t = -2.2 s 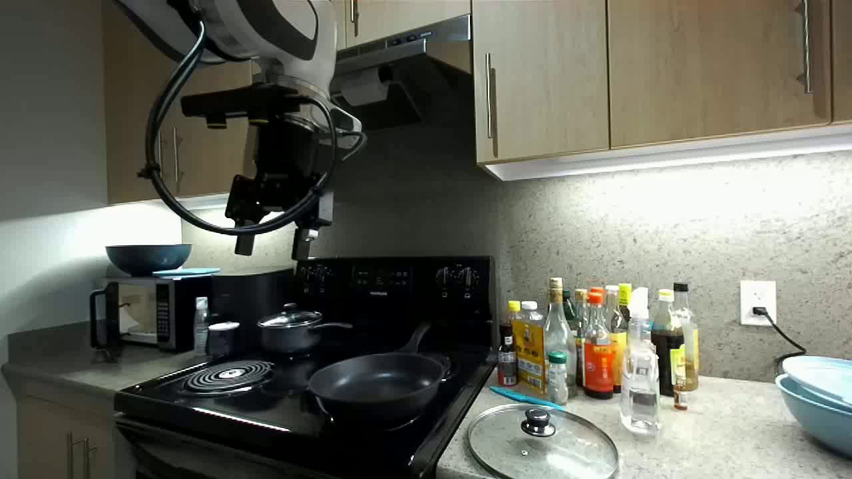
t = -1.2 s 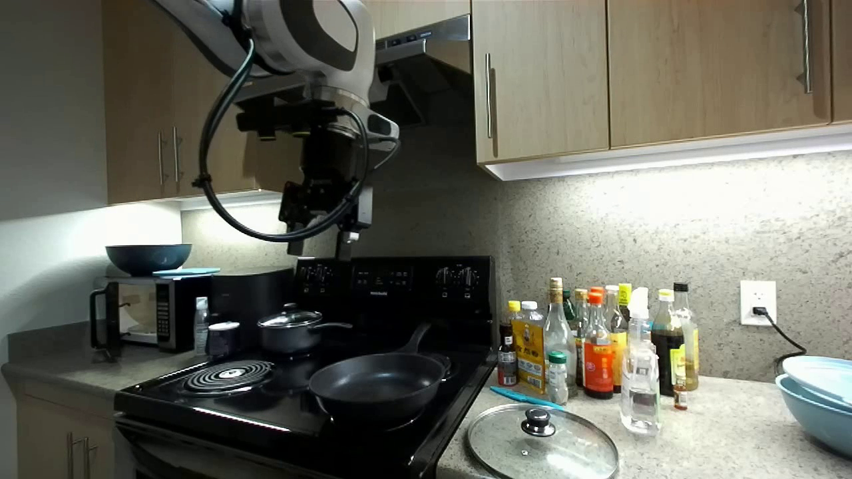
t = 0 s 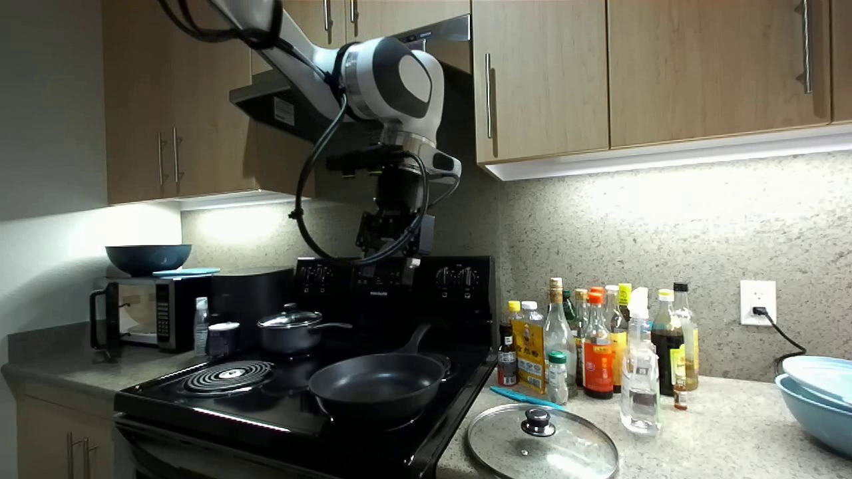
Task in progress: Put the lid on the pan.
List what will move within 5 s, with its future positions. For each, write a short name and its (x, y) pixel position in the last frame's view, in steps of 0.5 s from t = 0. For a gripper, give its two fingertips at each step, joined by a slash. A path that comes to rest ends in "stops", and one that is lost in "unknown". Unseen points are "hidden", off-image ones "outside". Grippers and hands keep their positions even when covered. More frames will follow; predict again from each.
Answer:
gripper: (404, 284)/(370, 278) (427, 309)/(400, 300) (434, 309)/(408, 299) (476, 330)/(457, 317) (481, 334)/(463, 322) (518, 361)/(484, 357) (525, 367)/(490, 363) (540, 384)/(509, 373) (548, 394)/(519, 381) (553, 404)/(524, 390) (556, 418)/(528, 403)

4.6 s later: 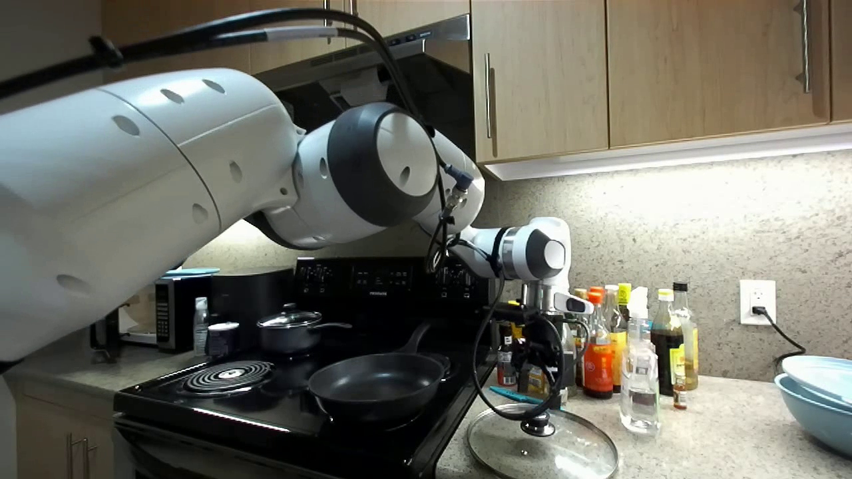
gripper: (554, 408)/(525, 394) (555, 418)/(528, 403) (550, 422)/(523, 408) (557, 432)/(530, 416) (559, 431)/(543, 421) (560, 428)/(547, 420) (559, 420)/(532, 406) (560, 421)/(532, 407) (563, 431)/(535, 416) (562, 432)/(533, 417) (555, 435)/(526, 420)

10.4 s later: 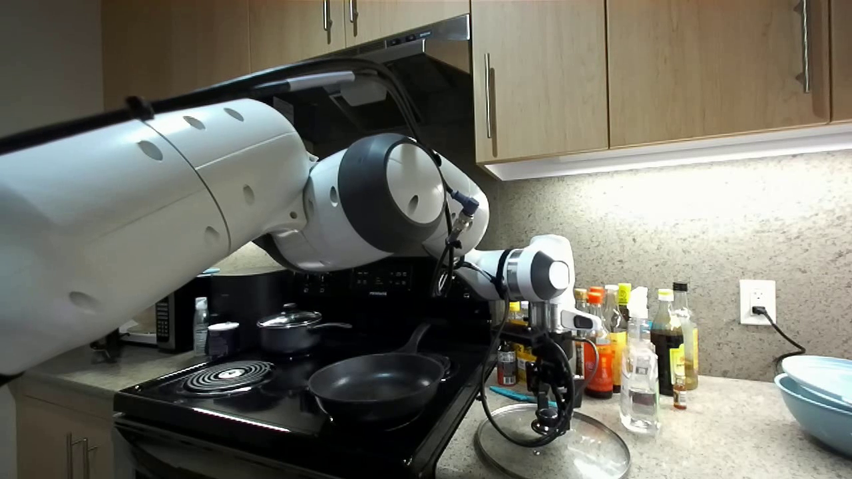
gripper: (564, 430)/(546, 420) (563, 429)/(548, 420) (565, 428)/(545, 417) (575, 415)/(547, 399) (575, 410)/(547, 392) (578, 421)/(547, 404) (590, 432)/(555, 413) (589, 432)/(554, 413) (587, 401)/(550, 385) (566, 410)/(524, 394) (549, 414)/(504, 399)

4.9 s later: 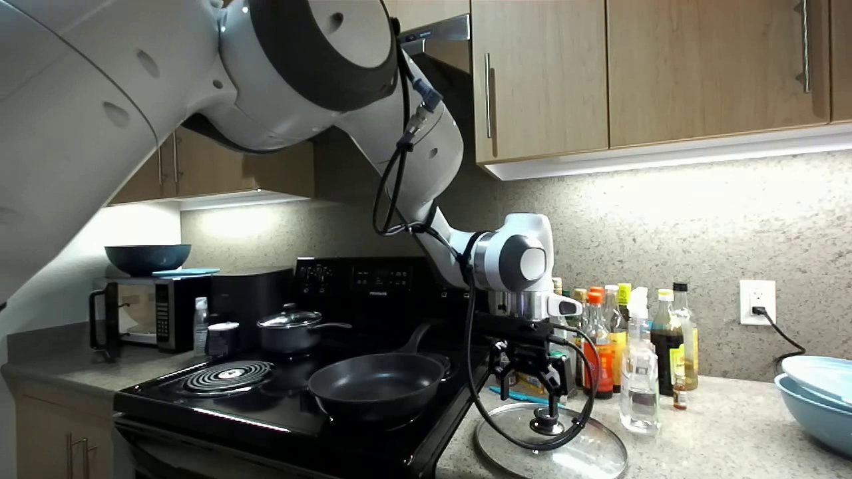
gripper: (551, 415)/(507, 400) (549, 410)/(504, 398) (556, 421)/(511, 408) (562, 421)/(517, 407) (563, 438)/(518, 423) (565, 433)/(520, 418) (568, 422)/(524, 408) (573, 434)/(528, 419) (569, 429)/(538, 418) (566, 424)/(542, 417) (562, 423)/(539, 416)

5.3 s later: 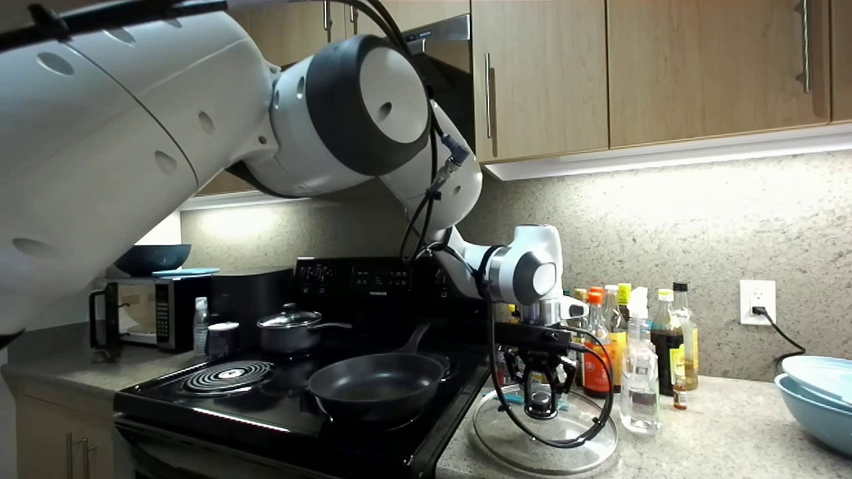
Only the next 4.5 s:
glass lid with black knob: (545, 427) (537, 425) (546, 405) (551, 394) (550, 392) (553, 386) (554, 386) (538, 357) (515, 345) (491, 348)
gripper: (553, 409)/(530, 403) (544, 407)/(520, 401) (551, 395)/(528, 390) (557, 363)/(534, 359) (553, 380)/(530, 375) (557, 357)/(532, 353) (559, 359)/(534, 354) (542, 333)/(519, 329) (508, 316)/(486, 314) (497, 324)/(475, 322)

